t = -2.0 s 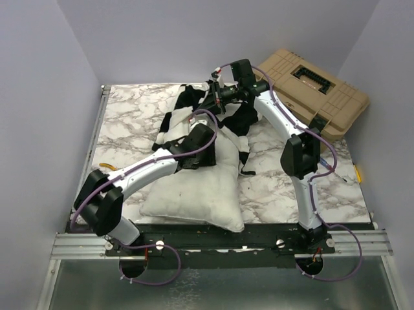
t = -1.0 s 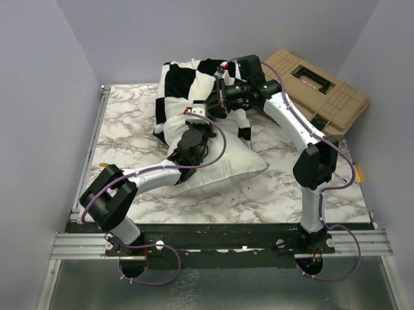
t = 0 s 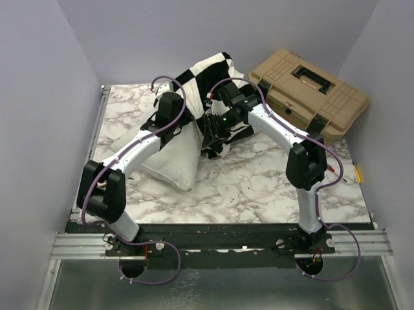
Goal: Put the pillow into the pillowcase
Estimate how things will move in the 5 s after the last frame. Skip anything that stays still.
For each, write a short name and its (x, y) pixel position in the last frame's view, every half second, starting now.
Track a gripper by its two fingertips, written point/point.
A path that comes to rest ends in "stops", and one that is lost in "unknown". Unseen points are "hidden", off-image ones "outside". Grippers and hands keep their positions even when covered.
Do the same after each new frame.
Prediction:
white pillow: (175, 136) (175, 134) (179, 129) (189, 102) (198, 91) (196, 88) (194, 86) (210, 87) (252, 95) (275, 100) (250, 123)
black-and-white checkered pillowcase: (208, 102) (213, 105) (209, 102) (224, 104) (223, 107) (224, 108) (225, 108) (237, 106) (267, 100) (280, 96) (259, 121)
robot's left gripper: (184, 115)/(190, 112) (141, 138)/(161, 128) (159, 148)/(161, 147) (182, 76)/(182, 76) (201, 56)/(201, 56) (205, 49)/(205, 49) (183, 59)/(183, 59) (187, 60)/(187, 60) (219, 87)/(219, 87) (226, 104)/(226, 104) (202, 119)/(202, 119)
robot's right gripper: (203, 147)/(207, 148) (198, 120)/(215, 120) (212, 139)/(230, 142) (227, 146)/(241, 158) (215, 137)/(227, 148) (202, 126)/(202, 126) (203, 108)/(203, 108) (190, 62)/(190, 62) (194, 59)/(194, 59) (175, 76)/(175, 76) (172, 85)/(172, 85)

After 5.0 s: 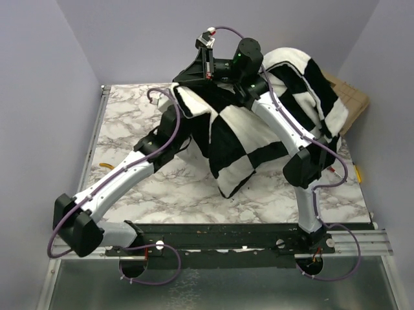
white pillow: (252, 121) (210, 141) (208, 141) (208, 140) (210, 138) (219, 134) (216, 134) (197, 150) (197, 154) stops
black-and-white checkered pillowcase: (261, 119) (224, 139) (227, 141) (226, 139) (227, 134) (239, 124) (233, 124) (229, 139) (232, 142) stops
robot's left gripper: (205, 119)/(205, 119) (180, 131)/(180, 131) (176, 126)/(176, 126) (180, 127)/(180, 127) (179, 124)/(179, 124) (204, 121)/(204, 121) (190, 113)/(190, 113) (164, 156)/(166, 149) (120, 161)/(143, 149) (113, 181)/(137, 168) (161, 178)/(179, 170)
robot's right gripper: (173, 83)/(173, 83) (167, 97)/(171, 106) (199, 82)/(215, 88) (186, 153)/(206, 150) (184, 121)/(184, 121) (180, 84)/(180, 84) (173, 89)/(173, 89) (175, 110)/(175, 110) (181, 112)/(181, 112) (181, 114)/(181, 114) (182, 118)/(182, 118)

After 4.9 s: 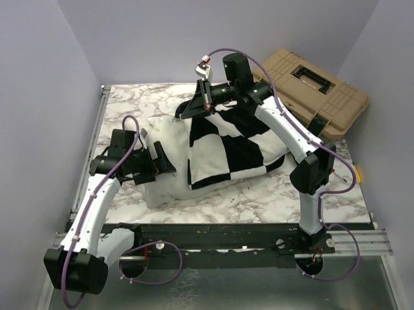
white pillow: (196, 156) (206, 146) (212, 134) (219, 121) (236, 110) (242, 108) (215, 95) (154, 63) (171, 80) (198, 106) (204, 113)
black-and-white checkered pillowcase: (232, 143) (234, 140) (232, 135) (231, 129) (238, 115) (242, 112) (223, 108) (186, 91) (184, 111) (193, 121) (195, 120)
robot's left gripper: (157, 178)/(175, 169) (191, 152)/(191, 152) (202, 114)/(202, 114) (236, 102)/(236, 102) (265, 78)/(265, 78) (277, 67)/(277, 67) (247, 85)/(247, 85) (191, 40)/(191, 40) (194, 77)/(194, 77) (218, 143)/(218, 143) (231, 163)/(231, 163)
robot's right gripper: (182, 118)/(182, 118) (183, 117)/(183, 117) (158, 126)/(158, 126) (165, 113)/(165, 113) (177, 104)/(177, 104) (189, 99)/(189, 99) (167, 109)/(167, 109) (169, 105)/(169, 105) (205, 122)/(205, 122) (249, 151)/(249, 151) (262, 165)/(269, 170)

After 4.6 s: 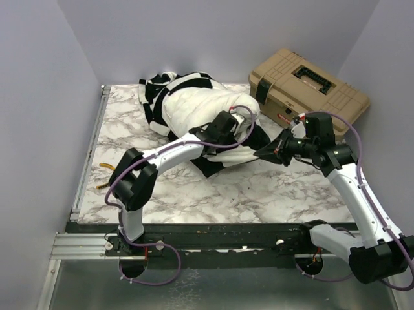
white pillow: (204, 111) (204, 114) (204, 117) (203, 118) (199, 120) (192, 125) (190, 127) (189, 129) (189, 130) (185, 129) (190, 132)
black-and-white checkered pillowcase: (195, 120) (195, 120) (194, 120) (194, 120) (192, 121) (190, 124) (189, 126) (188, 127) (188, 128) (185, 129) (194, 133)
robot's left gripper: (223, 147)/(223, 147) (232, 165)/(232, 165) (232, 167)/(232, 167) (234, 167)/(234, 167) (229, 168)/(229, 168) (208, 178)/(208, 178) (205, 182)/(205, 182) (203, 184)/(203, 184) (202, 185)/(202, 185) (205, 185)/(205, 185) (204, 188)/(204, 188)
robot's right gripper: (255, 155)/(255, 155) (262, 153)/(275, 163) (253, 144)/(264, 155) (254, 142)/(259, 154) (269, 108)/(279, 117) (214, 116)/(227, 115) (183, 109)/(197, 101) (178, 112)/(189, 103) (184, 107)/(184, 107) (203, 136)/(203, 136) (220, 142)/(220, 142)

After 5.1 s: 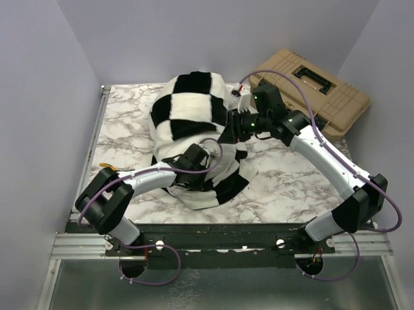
white pillow: (191, 133) (189, 132) (187, 131) (185, 129) (181, 124) (178, 120) (177, 115) (178, 111) stops
black-and-white checkered pillowcase: (197, 134) (195, 133) (194, 132) (191, 129) (186, 124) (182, 120) (181, 118) (184, 119) (183, 118) stops
robot's left gripper: (203, 188)/(203, 188) (198, 186)/(198, 186) (199, 188)/(199, 188) (202, 179)/(202, 179) (196, 161)/(196, 161) (191, 166)/(191, 166) (195, 152)/(195, 152) (192, 147)/(192, 147) (196, 151)/(196, 151) (196, 148)/(196, 148) (194, 147)/(194, 147)
robot's right gripper: (218, 141)/(223, 139) (208, 129)/(223, 124) (204, 128)/(204, 128) (214, 127)/(214, 127) (228, 148)/(235, 149) (213, 143)/(224, 144) (222, 155)/(222, 155) (236, 160)/(236, 160) (227, 153)/(237, 154) (203, 146)/(210, 153) (204, 135)/(211, 141)

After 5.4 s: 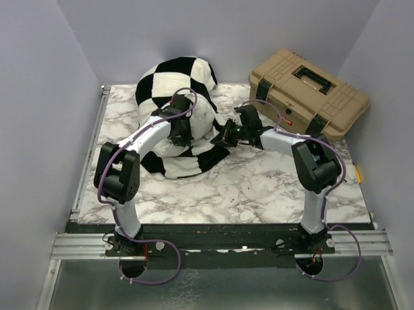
robot's left gripper: (189, 144)/(189, 144) (193, 144)/(193, 144) (198, 149)/(198, 149) (199, 149)/(199, 149) (199, 149)/(199, 149) (199, 149)/(199, 149) (199, 146)/(199, 146) (201, 158)/(201, 158) (201, 153)/(201, 153) (200, 152)/(200, 152) (199, 150)/(199, 150)
robot's right gripper: (212, 143)/(212, 143) (218, 148)/(218, 148) (233, 159)/(238, 160) (212, 141)/(218, 145) (211, 139)/(216, 146) (218, 149)/(218, 149) (222, 147)/(222, 147) (227, 143)/(230, 146) (218, 141)/(222, 148) (215, 141)/(219, 148) (213, 138)/(213, 138)

